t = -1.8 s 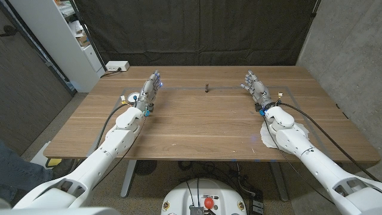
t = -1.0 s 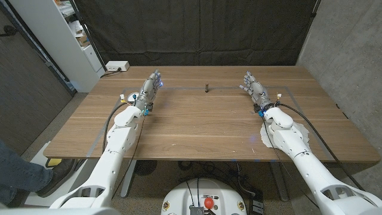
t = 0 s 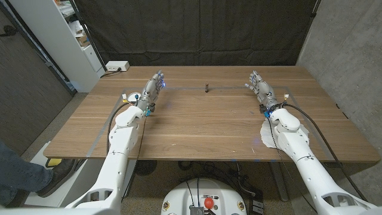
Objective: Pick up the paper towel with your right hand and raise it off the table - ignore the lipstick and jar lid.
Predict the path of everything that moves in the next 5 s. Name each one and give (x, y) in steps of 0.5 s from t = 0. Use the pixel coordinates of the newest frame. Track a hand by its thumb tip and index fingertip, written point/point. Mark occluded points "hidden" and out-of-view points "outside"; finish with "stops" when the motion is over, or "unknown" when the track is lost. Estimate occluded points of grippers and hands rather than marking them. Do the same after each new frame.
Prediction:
right robot hand: (245, 85)/(254, 71) (247, 84)/(255, 70) (248, 83)/(256, 70) (250, 84)/(258, 71) (252, 85)/(260, 72) (255, 85)/(263, 73) (258, 87)/(266, 75) (260, 88)/(268, 76) (263, 89)/(271, 77) (266, 90)/(274, 78) (269, 91)/(277, 79)

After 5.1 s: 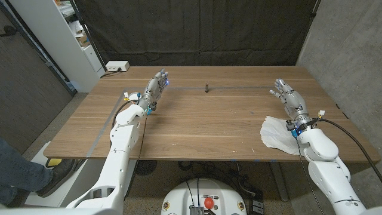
right robot hand: (270, 91)/(278, 79) (273, 92)/(282, 80) (276, 95)/(284, 83) (279, 97)/(287, 85) (282, 100)/(289, 88) (284, 101)/(292, 89) (287, 103)/(294, 91) (288, 103)/(295, 91) (289, 103)/(295, 92) (288, 98)/(292, 91) (284, 97)/(289, 90)

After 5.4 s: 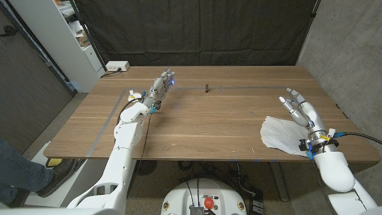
right robot hand: (280, 98)/(287, 89) (277, 100)/(286, 89) (275, 103)/(285, 90) (274, 104)/(286, 90) (273, 105)/(286, 91) (272, 106)/(285, 92) (272, 108)/(283, 94) (272, 111)/(282, 97) (271, 114)/(282, 100) (272, 118)/(282, 104) (272, 123)/(283, 108)

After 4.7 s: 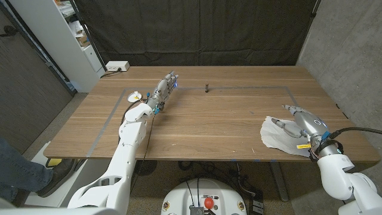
right robot hand: (272, 120)/(282, 106) (273, 125)/(284, 110) (273, 129)/(285, 113) (273, 133)/(285, 116) (272, 135)/(285, 117) (272, 137)/(285, 119) (272, 140)/(284, 121) (273, 142)/(284, 124) (273, 142)/(284, 127) (272, 142)/(284, 129) (274, 141)/(283, 130)

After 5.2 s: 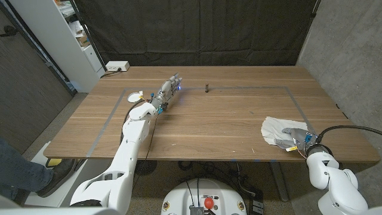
white paper towel: (285, 134) (284, 133) (284, 132) (283, 132) (283, 132) (283, 133) (283, 132) (284, 130) (283, 126) (282, 122) (281, 117)
right robot hand: (275, 141)/(282, 131) (278, 140)/(282, 131) (281, 139)/(282, 132) (280, 138)/(282, 132) (280, 137)/(281, 133) (280, 137)/(282, 132) (282, 136)/(283, 130) (283, 134)/(284, 127) (283, 130)/(283, 124) (283, 126)/(283, 119) (282, 121)/(283, 114)

